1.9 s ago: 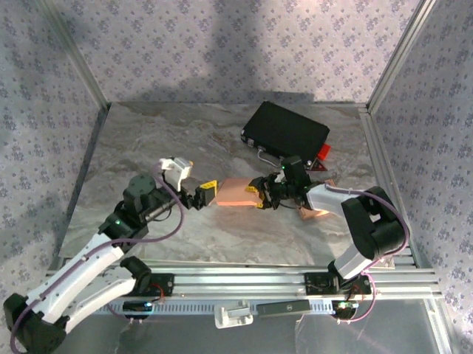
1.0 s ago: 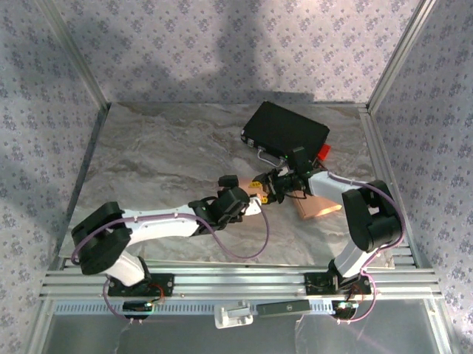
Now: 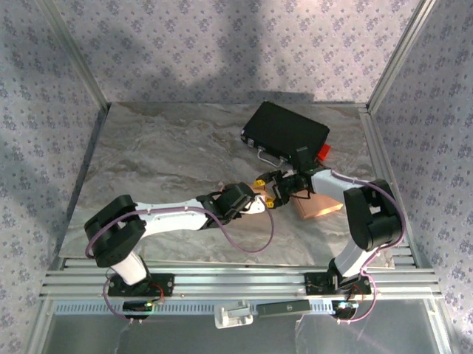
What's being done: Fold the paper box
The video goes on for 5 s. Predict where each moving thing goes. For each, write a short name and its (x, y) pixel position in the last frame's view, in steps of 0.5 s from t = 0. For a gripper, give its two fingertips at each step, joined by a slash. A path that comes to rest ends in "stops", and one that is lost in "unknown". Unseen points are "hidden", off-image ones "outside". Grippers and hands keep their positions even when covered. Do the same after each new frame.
orange paper box: (243, 194) (245, 197) (242, 210) (238, 213) stops
robot's left gripper: (239, 189)/(240, 201) (243, 189)/(244, 199) (237, 207)/(237, 217) (231, 207)/(232, 220) (229, 205)/(231, 220) (230, 205)/(232, 219) (230, 205)/(232, 219) (230, 205)/(231, 218) stops
robot's right gripper: (254, 186)/(261, 202) (266, 175)/(273, 193) (289, 178)/(294, 186) (277, 200)/(284, 199) (269, 201)/(277, 199) (263, 211)/(270, 207) (261, 209)/(266, 206) (261, 207)/(262, 206) stops

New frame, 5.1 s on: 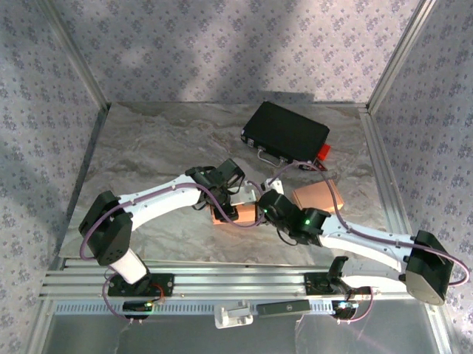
robot's left gripper: (231, 204)/(234, 216) (230, 203)/(234, 216) (228, 202)/(233, 214) (226, 197)/(233, 213) (208, 187)/(220, 201) (196, 205)/(206, 210) (203, 205)/(208, 208) (206, 208)/(209, 209) (208, 208)/(210, 208) stops

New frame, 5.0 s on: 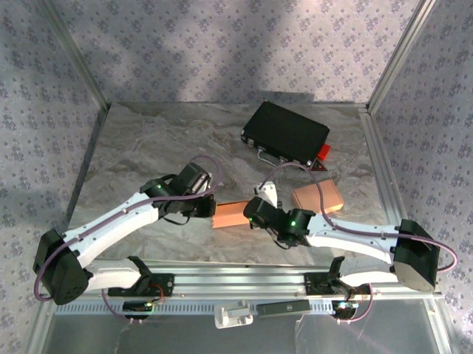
robot's right gripper: (258, 207)/(258, 207) (258, 207)/(258, 207) (258, 206)/(259, 206) (258, 205)/(258, 204) (257, 204)/(258, 204) (258, 203)/(258, 203) (257, 203)/(258, 203) (257, 203)/(257, 203) (257, 204)/(257, 204) (250, 207)/(259, 206) (260, 198)/(273, 204)

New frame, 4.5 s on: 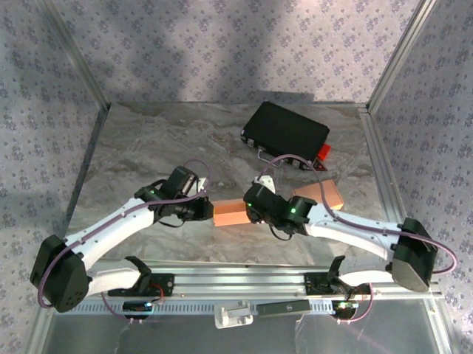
robot's left gripper: (211, 214)/(213, 214) (212, 216)/(214, 215) (212, 216)/(214, 216) (212, 216)/(214, 216) (211, 216)/(215, 216) (200, 201)/(210, 198) (203, 206)/(212, 201) (205, 207)/(212, 203) (206, 208)/(213, 204) (208, 210)/(214, 207) (209, 211)/(214, 209)
robot's right gripper: (251, 207)/(259, 206) (259, 199)/(272, 204) (259, 186)/(269, 205) (250, 191)/(258, 206) (251, 194)/(256, 204) (251, 194)/(256, 204) (251, 195)/(255, 204) (251, 195)/(255, 204) stops

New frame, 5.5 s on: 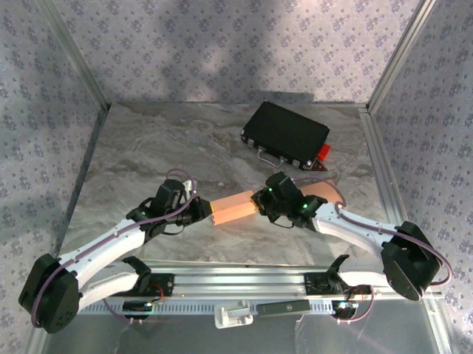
orange paper box: (233, 207) (234, 208) (232, 208) (232, 208) (232, 206) (225, 199) (218, 193) (213, 187) stops
robot's left gripper: (211, 210)/(212, 210) (205, 215)/(215, 211) (200, 198)/(210, 195) (183, 219)/(192, 217) (183, 218)/(191, 216) (184, 218)/(192, 216) (184, 218)/(191, 216) (184, 217)/(192, 215) (178, 204)/(197, 198) (145, 181)/(171, 175) (126, 194)/(155, 188)
robot's right gripper: (253, 200)/(255, 203) (253, 197)/(262, 210) (228, 193)/(241, 212) (228, 193)/(237, 214) (229, 196)/(235, 210) (232, 201)/(236, 211) (210, 187)/(211, 198) (216, 185)/(220, 208) (241, 173)/(265, 186) (334, 170)/(363, 182) (330, 188)/(357, 196)

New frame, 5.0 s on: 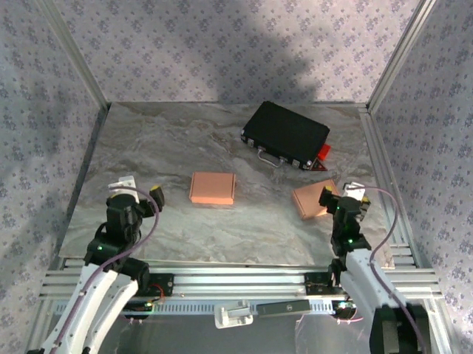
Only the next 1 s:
robot's left gripper: (126, 194)/(155, 188) (126, 189)/(154, 184) (134, 178)/(160, 176)
robot's right gripper: (330, 188)/(357, 196) (326, 175)/(351, 181) (324, 171)/(349, 176)

